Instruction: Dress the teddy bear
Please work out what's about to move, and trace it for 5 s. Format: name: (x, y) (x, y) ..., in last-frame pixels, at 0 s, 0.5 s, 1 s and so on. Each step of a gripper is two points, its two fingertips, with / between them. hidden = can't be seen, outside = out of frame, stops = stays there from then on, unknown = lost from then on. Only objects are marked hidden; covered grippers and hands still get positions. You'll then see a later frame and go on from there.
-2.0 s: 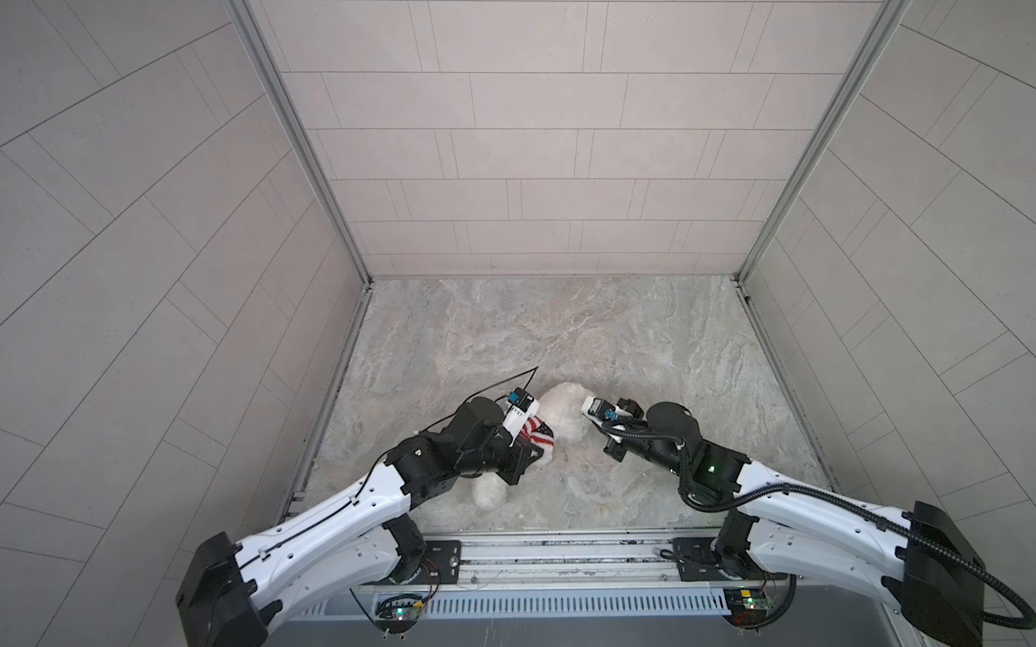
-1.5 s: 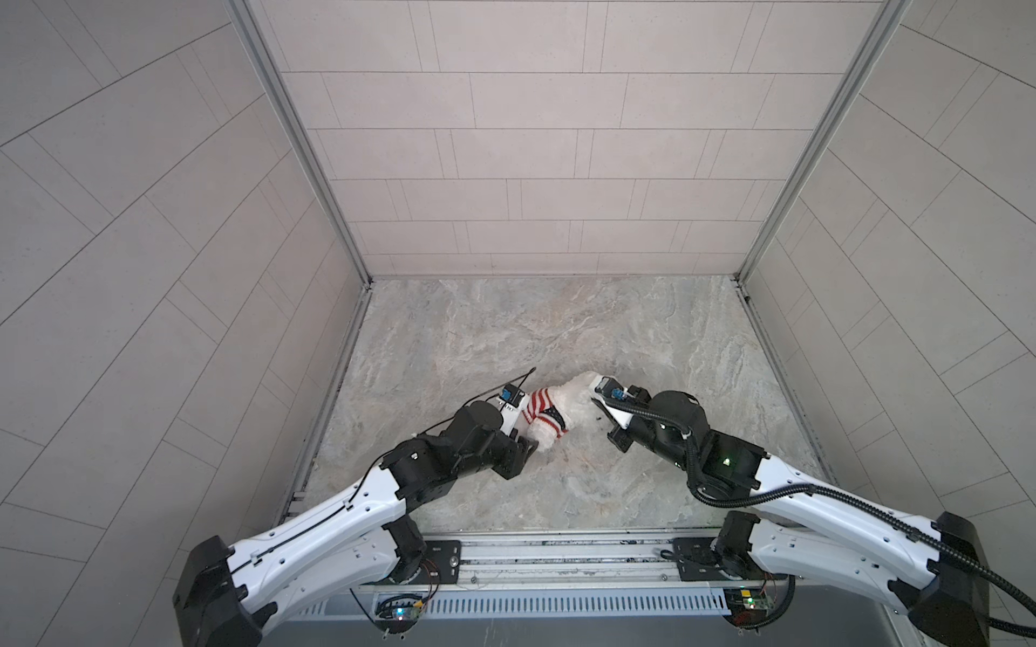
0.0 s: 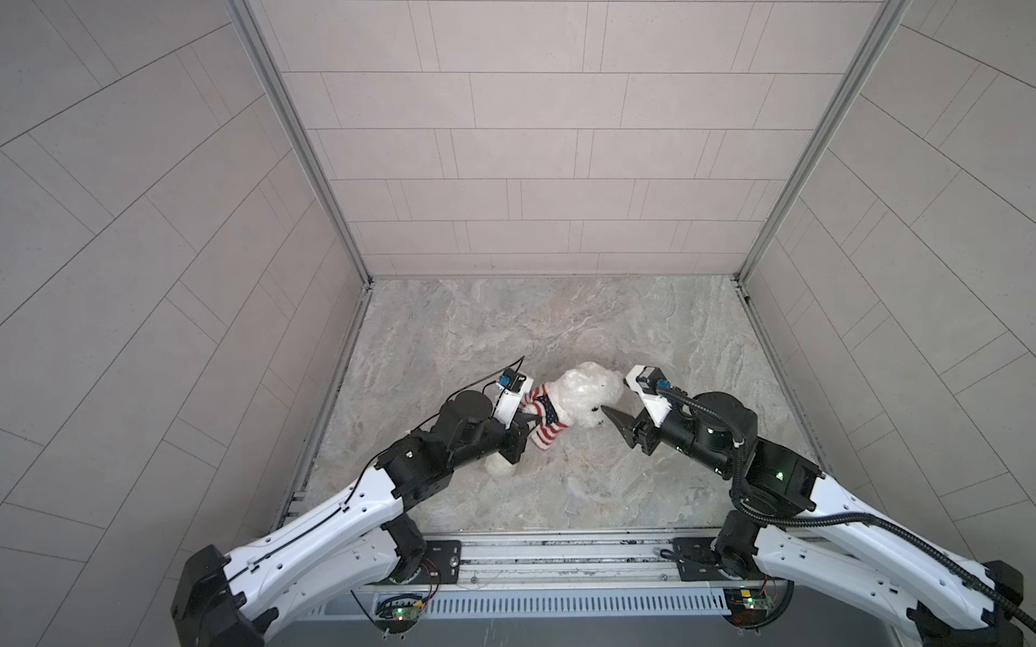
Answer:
white teddy bear: (555, 412) (558, 423) (560, 434) (563, 434) (566, 420) (569, 405) (570, 400) (570, 401) (572, 401) (573, 397) (573, 391)
red and white striped sweater: (544, 416) (545, 428) (546, 439) (550, 440) (557, 425) (564, 410) (568, 404) stops
left gripper: (533, 417)/(537, 424) (536, 426)/(540, 432) (540, 435)/(542, 440) (543, 435)/(544, 440) (544, 423)/(545, 428) (545, 411)/(545, 416) (549, 399)/(549, 404) (547, 394)/(547, 399) (539, 395)/(539, 400) (543, 405)/(543, 411) (555, 418)/(557, 424)
right gripper: (601, 406)/(609, 404) (605, 414)/(612, 411) (609, 422)/(616, 418) (610, 421)/(617, 416) (607, 404)/(613, 400) (604, 388)/(609, 383) (603, 383)/(608, 378) (604, 383)/(609, 378) stops

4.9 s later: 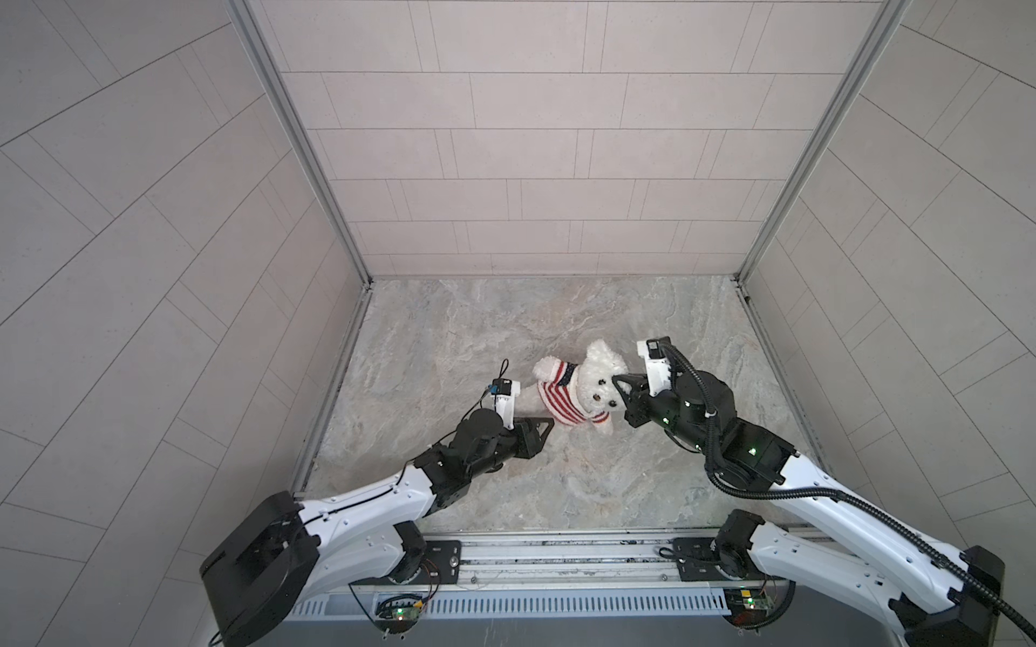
white teddy bear: (573, 391) (573, 391) (573, 391) (573, 391) (573, 391) (573, 395) (575, 403) (579, 416) (573, 425) (560, 430) (559, 425)
red and white striped sweater: (568, 396) (568, 396) (568, 395) (568, 395) (567, 395) (567, 401) (571, 410) (576, 427) (571, 435) (560, 433) (559, 430)
left gripper: (552, 417)/(554, 424) (569, 419)/(570, 424) (568, 416)/(569, 420) (564, 413)/(566, 418) (559, 411)/(562, 417) (535, 419)/(540, 425) (516, 421)/(523, 428) (506, 417)/(513, 422) stops
right gripper: (610, 378)/(615, 375) (610, 378)/(615, 375) (611, 378)/(616, 374) (612, 378)/(617, 374) (614, 378)/(618, 374) (610, 381)/(615, 376) (610, 384)/(615, 379) (607, 390)/(612, 385) (593, 389)/(598, 385) (571, 383)/(576, 379) (565, 375)/(570, 370)

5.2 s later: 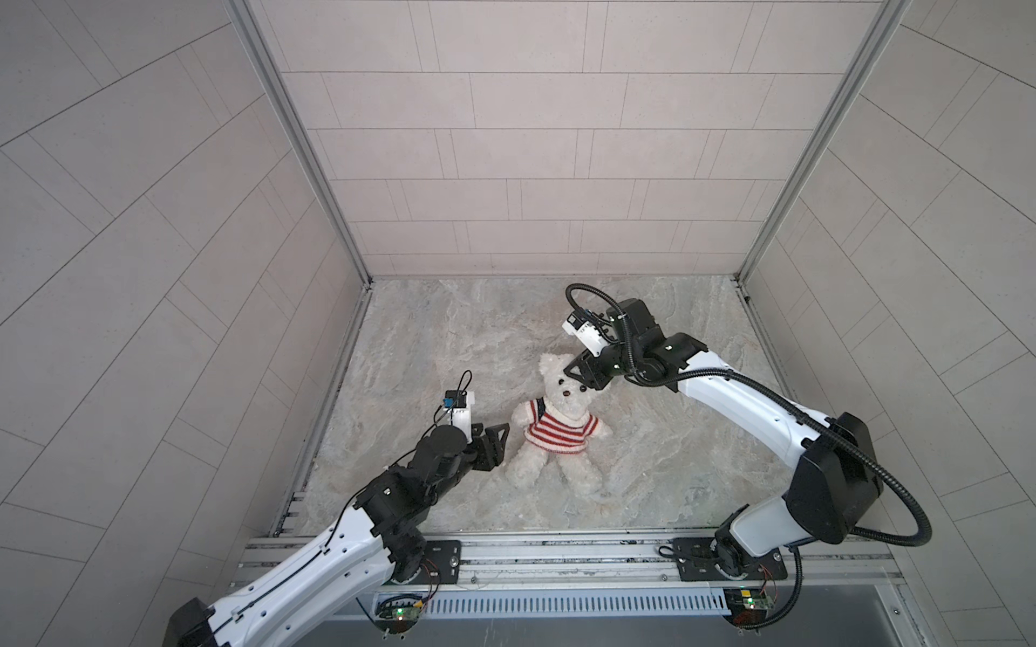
left gripper: (502, 422)/(510, 427) (503, 421)/(512, 427) (505, 424)/(512, 430) (508, 423)/(515, 429) (492, 417)/(505, 417) (419, 411)/(476, 401) (394, 396)/(461, 394) (389, 393)/(449, 389) (387, 386)/(440, 379) (397, 368)/(447, 362) (398, 365)/(447, 358)
right gripper: (563, 372)/(568, 367) (555, 367)/(562, 362) (552, 359)/(559, 356) (561, 352)/(569, 347) (608, 350)/(619, 345) (645, 366)/(686, 361) (665, 378)/(716, 374) (672, 384)/(723, 380) (671, 379)/(720, 376) (670, 370)/(718, 369) (670, 360)/(717, 361)

